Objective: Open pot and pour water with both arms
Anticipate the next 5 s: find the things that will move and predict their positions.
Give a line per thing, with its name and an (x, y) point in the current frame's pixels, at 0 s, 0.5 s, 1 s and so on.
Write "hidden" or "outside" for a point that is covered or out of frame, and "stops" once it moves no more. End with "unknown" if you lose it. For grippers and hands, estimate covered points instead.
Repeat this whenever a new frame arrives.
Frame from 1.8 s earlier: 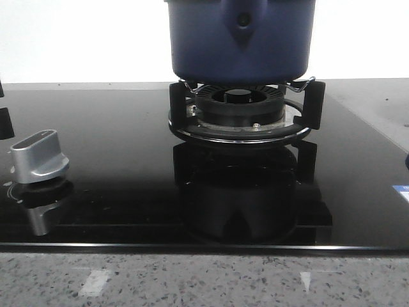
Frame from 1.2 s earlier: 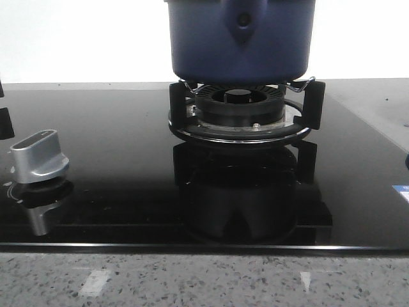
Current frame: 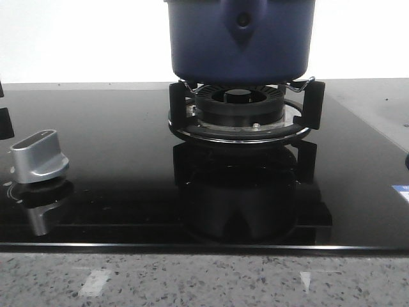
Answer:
dark blue pot: (241, 40) (241, 40) (241, 40) (241, 40) (243, 40) (247, 39) stops

